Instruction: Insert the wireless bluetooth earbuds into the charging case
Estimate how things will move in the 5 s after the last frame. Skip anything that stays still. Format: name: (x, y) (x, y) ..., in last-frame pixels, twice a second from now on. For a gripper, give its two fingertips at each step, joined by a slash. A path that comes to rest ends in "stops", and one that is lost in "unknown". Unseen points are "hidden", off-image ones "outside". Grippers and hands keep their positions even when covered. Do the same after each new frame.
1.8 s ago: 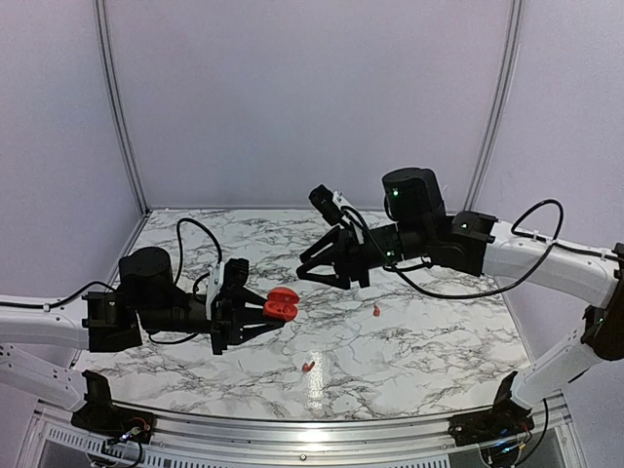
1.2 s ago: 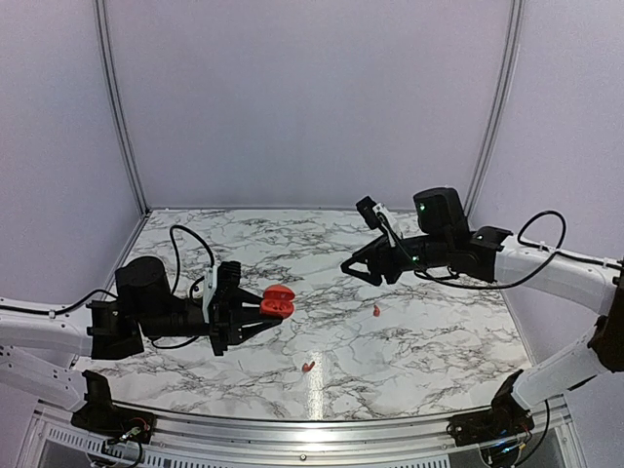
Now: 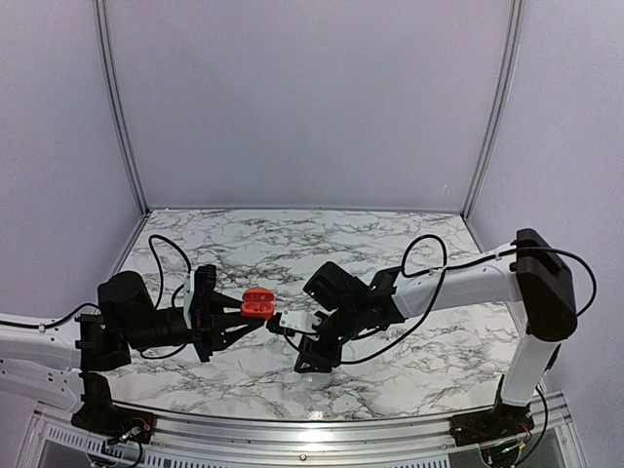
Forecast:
red charging case: (257, 303) (258, 303) (260, 305) (261, 305) (261, 306) (261, 305) (261, 305) (259, 309) (255, 316) stops
red earbud: hidden hidden (308, 366) (308, 366) hidden (313, 359) (316, 353) stops
robot's left gripper: (260, 311)/(261, 320) (260, 311)/(262, 320) (262, 313)/(263, 322) (262, 313)/(264, 322) (262, 313)/(264, 322) (263, 312)/(265, 321) (263, 312)/(265, 321) (263, 314)/(265, 324) (258, 324)/(259, 336) (258, 323)/(259, 335) (258, 318)/(259, 330)
robot's right gripper: (297, 371)/(301, 350) (299, 372)/(303, 349) (293, 353)/(300, 333) (297, 354)/(305, 333) (297, 372)/(303, 348) (305, 355)/(311, 340) (306, 348)/(314, 333) (323, 347)/(329, 333) (322, 350)/(328, 335) (316, 343)/(325, 329) (320, 351)/(326, 344)

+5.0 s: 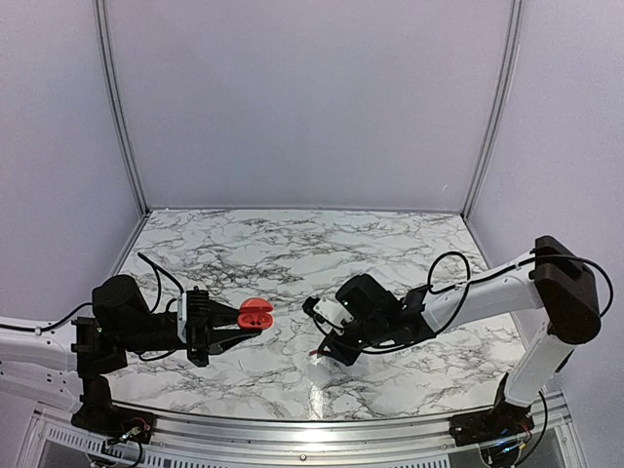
red charging case: (255, 314) (255, 314) (255, 315) (254, 313) (252, 311) (251, 310) (251, 310) (251, 307) stops
red earbud: (317, 352) (317, 352) (308, 347) (302, 347) (296, 346) hidden hidden (302, 346) (302, 346) hidden hidden
robot's left gripper: (258, 318)/(259, 330) (258, 318)/(260, 330) (258, 320)/(259, 331) (257, 319)/(258, 330) (255, 315)/(257, 326) (253, 315)/(255, 326) (253, 315)/(255, 326) (251, 310)/(254, 321) stops
robot's right gripper: (320, 351)/(326, 344) (323, 356)/(326, 353) (315, 346)/(317, 343) (303, 338)/(308, 332) (283, 342)/(288, 337) (280, 351)/(284, 347) (298, 357)/(301, 353) (297, 344)/(308, 330) (296, 341)/(306, 329) (300, 346)/(305, 339) (304, 341)/(306, 337)

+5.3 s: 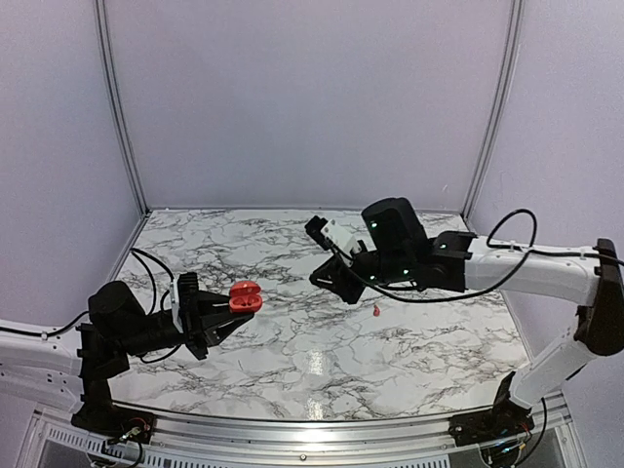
red charging case: (245, 296) (253, 275) (255, 252) (257, 249) (258, 249) (256, 248) (253, 246) (251, 244) (251, 245) (256, 249) (260, 256)
red earbud: hidden (314, 226) (288, 231) (273, 239) (266, 236) (260, 236) (258, 238) (259, 239) (260, 242) (264, 248) (268, 255)
robot's left gripper: (248, 302)/(251, 312) (257, 281)/(261, 290) (261, 259)/(265, 266) (262, 256)/(266, 263) (264, 258)/(268, 265) (263, 257)/(267, 264) (261, 254)/(265, 261) (258, 252)/(262, 258) (258, 253)/(263, 259) (262, 258)/(266, 266) (267, 265)/(270, 273)
robot's right gripper: (312, 281)/(314, 277) (313, 230)/(315, 225) (286, 236)/(288, 230) (270, 248)/(273, 243) (266, 237)/(269, 232) (258, 244)/(261, 239) (258, 242)/(261, 237) (259, 243)/(264, 236) (259, 251)/(270, 236) (278, 241)/(285, 228) (273, 261)/(276, 254)

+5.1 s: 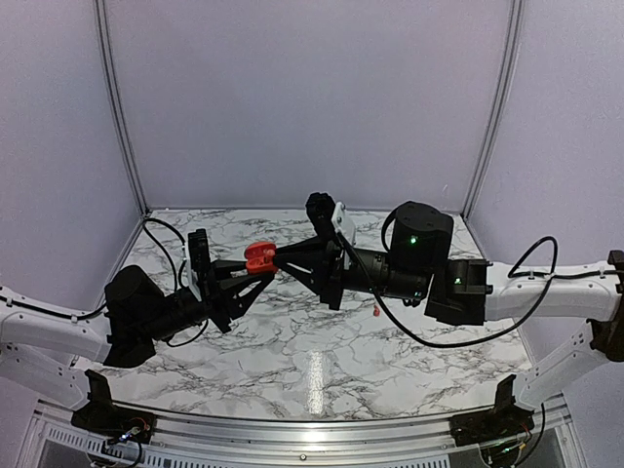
red charging case: (261, 257) (264, 261) (265, 264) (265, 265) (265, 264) (265, 264) (265, 272) (269, 298) (270, 312) (273, 315) (281, 317)
red earbud: (268, 256) (270, 260) (272, 263) (272, 264) (272, 263) (272, 263) (272, 272) (275, 301) (276, 316) (279, 319) (286, 321)
red earbud: (376, 311) (376, 311) (376, 311) (376, 311) (376, 311) (376, 311) hidden (358, 292) (353, 295) (332, 301) (310, 314)
robot's left gripper: (267, 266)/(271, 274) (269, 268)/(272, 276) (270, 272)/(273, 280) (269, 273)/(272, 280) (269, 273)/(272, 280) (268, 272)/(272, 280) (270, 280)/(273, 288) (271, 309)/(273, 319) (268, 314)/(270, 325) (270, 322)/(272, 331) (277, 322)/(280, 331)
robot's right gripper: (274, 259)/(277, 254) (273, 259)/(277, 251) (320, 235)/(332, 223) (367, 296)/(381, 291) (373, 312)/(387, 308) (375, 315)/(385, 312) (373, 310)/(378, 308) (364, 298)/(368, 296) (357, 297)/(359, 295) (336, 297)/(338, 294) (314, 313)/(316, 309)

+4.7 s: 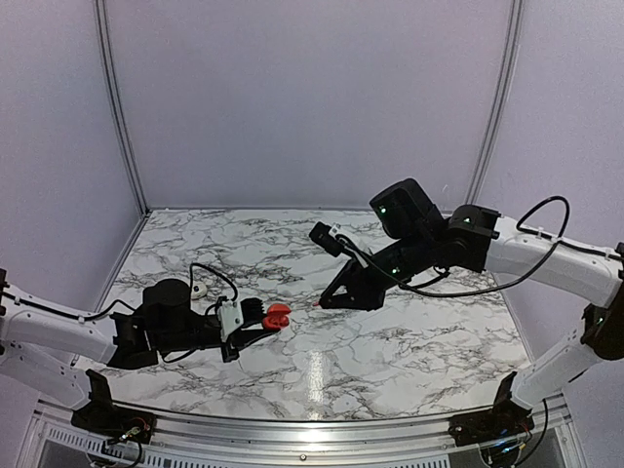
red charging case: (276, 316) (284, 316) (288, 312) (291, 308) (293, 307) (293, 308) (293, 310) (293, 312) (293, 314) stops
red earbud: (282, 320) (290, 320) (294, 316) (296, 312) (298, 311) hidden hidden hidden hidden hidden hidden
red earbud: (317, 304) (308, 316) (303, 315) (302, 311) hidden hidden hidden hidden hidden hidden hidden
robot's left gripper: (274, 320)/(276, 329) (280, 322)/(282, 331) (285, 317)/(288, 325) (288, 312)/(291, 320) (290, 310)/(293, 318) (291, 313)/(294, 321) (291, 313)/(294, 322) (291, 315)/(294, 324) (292, 320)/(295, 329) stops
robot's right gripper: (321, 304)/(323, 300) (311, 315)/(313, 311) (305, 316)/(308, 312) (302, 312)/(305, 308) (303, 309)/(306, 305) (301, 310)/(304, 306) (300, 315)/(303, 310) (300, 317)/(303, 312) (300, 320)/(303, 315) stops

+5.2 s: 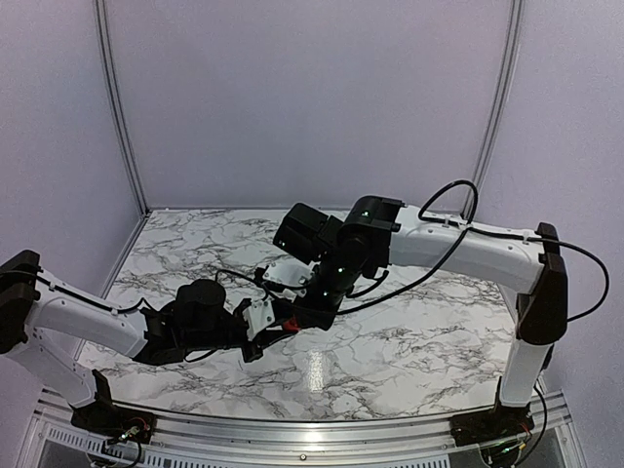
red charging case: (293, 318) (293, 318) (293, 318) (293, 312) (289, 310) (285, 309) (285, 309) (284, 309) (279, 304) (273, 301) (271, 301)
red earbud: hidden hidden hidden (298, 314) (294, 313) (291, 312) (291, 312) (290, 312) (286, 306) (280, 303) (278, 304)
red earbud: hidden hidden hidden hidden hidden (349, 335) (345, 336) (343, 337) (323, 340) (323, 340) hidden
robot's left gripper: (292, 323)/(294, 332) (292, 324)/(294, 332) (292, 324)/(295, 333) (294, 317)/(296, 326) (285, 314)/(288, 322) (282, 313)/(285, 322) (281, 313)/(285, 321) (281, 313)/(285, 321) (277, 308)/(280, 316) (269, 306)/(273, 314) (270, 307)/(273, 315)
robot's right gripper: (301, 325)/(304, 320) (302, 326)/(305, 321) (303, 326)/(305, 321) (303, 314)/(306, 309) (331, 291)/(334, 287) (349, 334)/(352, 332) (337, 335)/(348, 328) (334, 348)/(343, 341) (317, 338)/(324, 332) (310, 330)/(315, 319) (318, 343)/(322, 332)

